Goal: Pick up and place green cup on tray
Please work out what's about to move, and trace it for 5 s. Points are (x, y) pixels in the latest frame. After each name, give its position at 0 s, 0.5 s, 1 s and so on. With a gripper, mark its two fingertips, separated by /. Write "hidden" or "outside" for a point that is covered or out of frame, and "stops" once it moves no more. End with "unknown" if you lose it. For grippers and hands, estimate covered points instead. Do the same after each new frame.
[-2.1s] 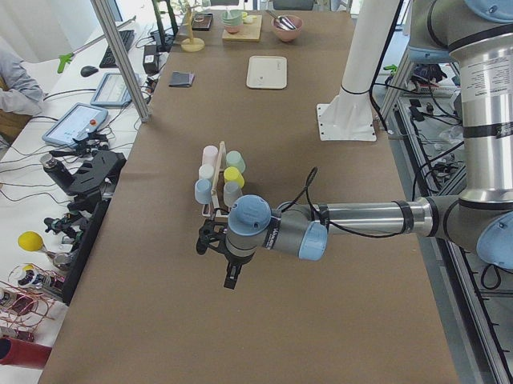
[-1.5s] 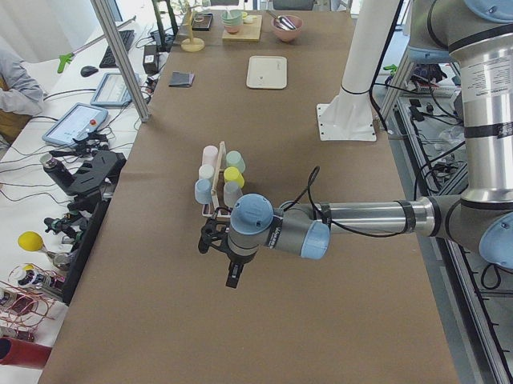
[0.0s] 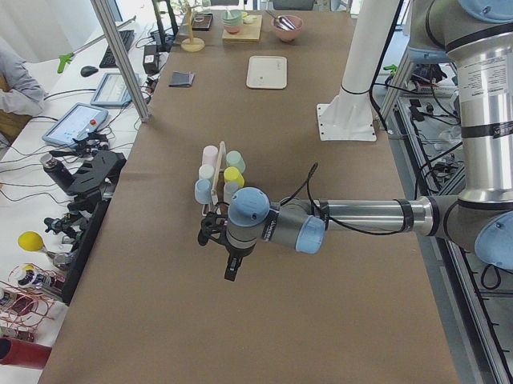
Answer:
robot's left gripper: (231, 273)/(240, 246) (228, 270)/(237, 243) (215, 233)/(224, 209) (210, 187)/(222, 170) (220, 141)/(238, 133) (243, 131)/(263, 128) (244, 133)/(265, 138) (242, 134)/(262, 142) (238, 139)/(256, 148) (239, 143)/(256, 153) (235, 147)/(251, 157)
robot's right gripper: (246, 4)/outside (246, 5)/outside (244, 10)/(245, 3) (244, 23)/(247, 17) (252, 39)/(254, 33) (261, 45)/(262, 39) (264, 52)/(265, 45) (268, 58)/(268, 51) (269, 59)/(269, 53) stops

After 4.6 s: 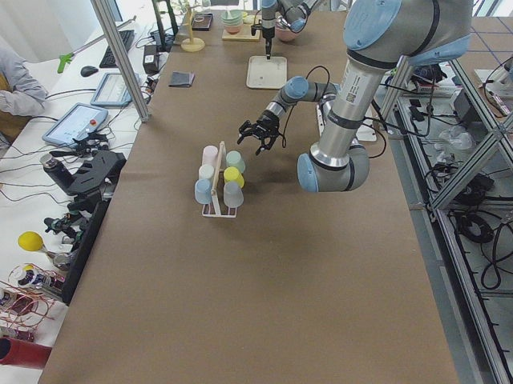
green cup: (236, 162) (236, 162) (236, 162) (235, 162) (234, 162) (233, 162) (233, 162) (233, 162) (234, 158) (236, 150) (238, 134)
cream tray: (267, 72) (267, 72) (267, 72) (260, 70) (252, 68) (245, 70) (241, 88) (238, 107) (240, 114) (241, 115) (235, 111)
robot's left gripper: (239, 144)/(255, 155) (234, 147)/(250, 158) (231, 149)/(245, 160) (227, 148)/(241, 160) (227, 151)/(240, 163) (227, 155)/(240, 167) (227, 158)/(238, 168) (227, 159)/(238, 168) (228, 155)/(239, 164) (230, 148)/(242, 157) (231, 130)/(243, 138)
robot's right gripper: (269, 59)/(269, 55) (268, 60)/(269, 56) (268, 59)/(269, 58) (265, 55)/(265, 55) (259, 46)/(259, 46) (243, 53)/(243, 53) (234, 72)/(234, 72) (241, 90)/(241, 90) (245, 97)/(245, 97) (245, 98)/(245, 97) (237, 92)/(237, 92)

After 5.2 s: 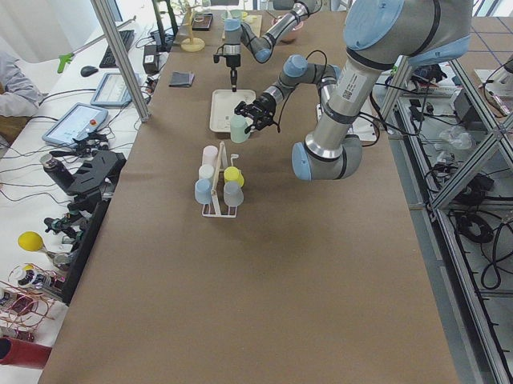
green cup: (239, 129) (242, 126) (245, 124) (238, 114) (227, 102) (217, 88) (216, 88) (219, 95) (219, 100) (219, 106) (220, 111)
cream tray: (233, 110) (229, 114) (225, 117) stops
robot's left gripper: (232, 124)/(245, 132) (240, 119)/(253, 128) (241, 124)/(252, 127) (238, 120)/(244, 118) (224, 109)/(227, 102) (214, 94)/(218, 86) (217, 95)/(222, 89) (219, 105)/(222, 97) (218, 113)/(221, 105) (218, 118)/(220, 110) (220, 118)/(222, 110)
robot's right gripper: (234, 92)/(234, 92) (228, 96)/(228, 96) (227, 97)/(227, 97) (226, 97)/(226, 97) (224, 97)/(224, 94) (217, 81)/(219, 77) (220, 53)/(221, 48) (228, 22)/(225, 13) (244, 1)/outside outside (249, 4)/outside

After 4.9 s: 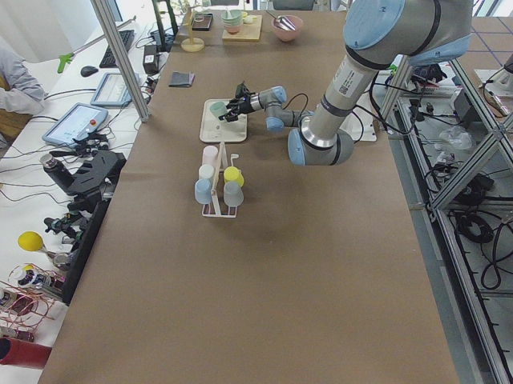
robot's left gripper: (220, 118)/(222, 110) (222, 119)/(224, 110) (226, 121)/(229, 109) (229, 119)/(232, 106) (231, 113)/(235, 100) (230, 105)/(236, 91) (209, 107)/(218, 93) (182, 152)/(191, 136) (196, 210)/(205, 188) (217, 274)/(226, 247) (231, 293)/(236, 264)

